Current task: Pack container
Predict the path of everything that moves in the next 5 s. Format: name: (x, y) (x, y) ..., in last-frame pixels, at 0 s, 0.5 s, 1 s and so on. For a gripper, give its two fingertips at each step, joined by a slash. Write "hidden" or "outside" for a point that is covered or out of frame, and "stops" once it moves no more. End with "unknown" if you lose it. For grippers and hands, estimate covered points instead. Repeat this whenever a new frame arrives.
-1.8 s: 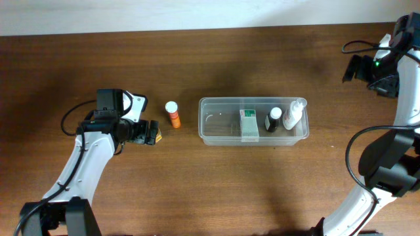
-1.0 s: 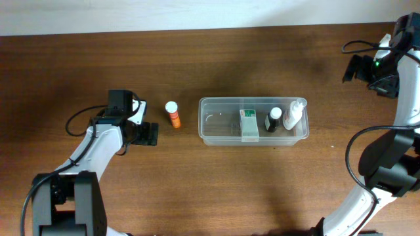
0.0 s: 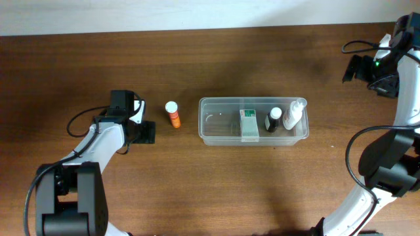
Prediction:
robot's left gripper: (128, 133)/(151, 134) (134, 132)/(146, 133) (132, 122)/(143, 123) (121, 67)/(135, 69) (205, 92)/(217, 99) (215, 116)/(225, 123) (219, 115)/(228, 121) (218, 117)/(227, 124) stops

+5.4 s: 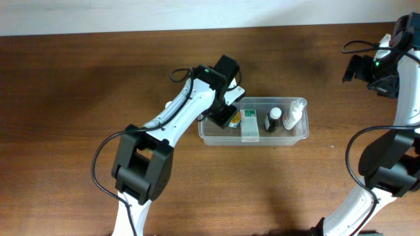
orange tube with white cap: (173, 115) (173, 115) (173, 115) (173, 115) (172, 113) (169, 102) (213, 100) (212, 107) (210, 113) (212, 119) (215, 122)
robot's left gripper: (217, 115)/(228, 123) (176, 67)/(196, 74) (149, 89)/(169, 90) (161, 107)/(180, 108) (166, 111)/(177, 111) (166, 97)/(175, 98) (206, 100)/(216, 103) (204, 99)/(214, 103) (205, 110)/(215, 114) (208, 111)/(217, 115) (210, 115)/(220, 119)

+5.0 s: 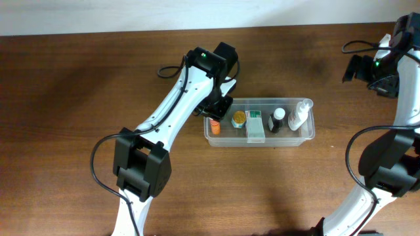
robot's left gripper: (210, 115)/(220, 119) (205, 101)/(230, 112) (125, 54)/(162, 52) (71, 63)/(108, 48) (71, 64)/(108, 48) (71, 64)/(108, 48) (71, 64)/(108, 48) (71, 64)/(108, 48) (71, 64)/(108, 48) (71, 64)/(108, 48) (104, 43)/(144, 42)
robot's right gripper: (343, 79)/(374, 92) (343, 79)/(374, 92) (344, 79)/(374, 92) (343, 79)/(374, 92) (339, 74)/(372, 84) (342, 85)/(384, 94) (320, 135)/(357, 140) (304, 140)/(339, 141) stops

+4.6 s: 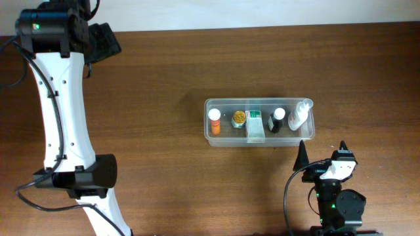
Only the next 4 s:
robot's left gripper: (71, 65)/(108, 49) (113, 47)/(151, 49) (106, 112)/(141, 110) (87, 141)/(125, 135) (91, 151)/(128, 145) (92, 154)/(128, 148) stops

